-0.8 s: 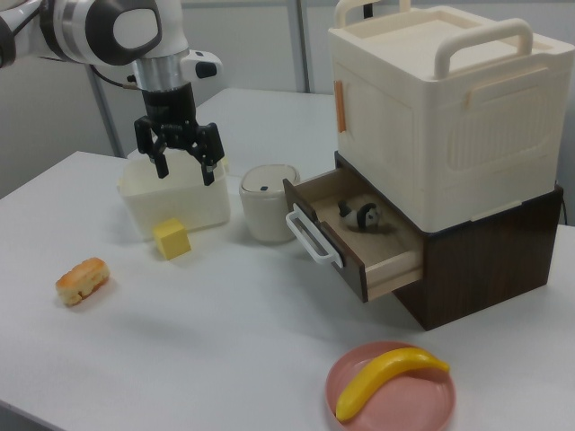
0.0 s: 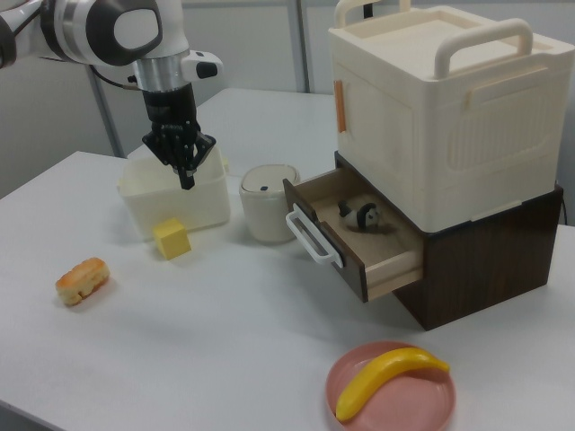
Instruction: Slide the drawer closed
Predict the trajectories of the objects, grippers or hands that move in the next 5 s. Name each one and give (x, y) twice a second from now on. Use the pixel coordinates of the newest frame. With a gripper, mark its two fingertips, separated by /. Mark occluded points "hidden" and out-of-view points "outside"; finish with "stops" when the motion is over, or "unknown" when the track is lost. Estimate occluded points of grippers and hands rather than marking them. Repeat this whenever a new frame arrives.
wooden drawer with white handle: (367, 223) (367, 223) (367, 223) (371, 221) (376, 218) (394, 210) (416, 200) (422, 198) stops
black robot gripper: (184, 187)/(190, 188) (200, 193)/(206, 194) (217, 200)/(222, 200) (261, 230)/(265, 231) (304, 260)/(309, 262) (332, 256)/(337, 258) (357, 246)/(362, 247) (321, 221)/(326, 222) (258, 194)/(263, 195) (203, 181)/(212, 181) (187, 177)/(214, 181)

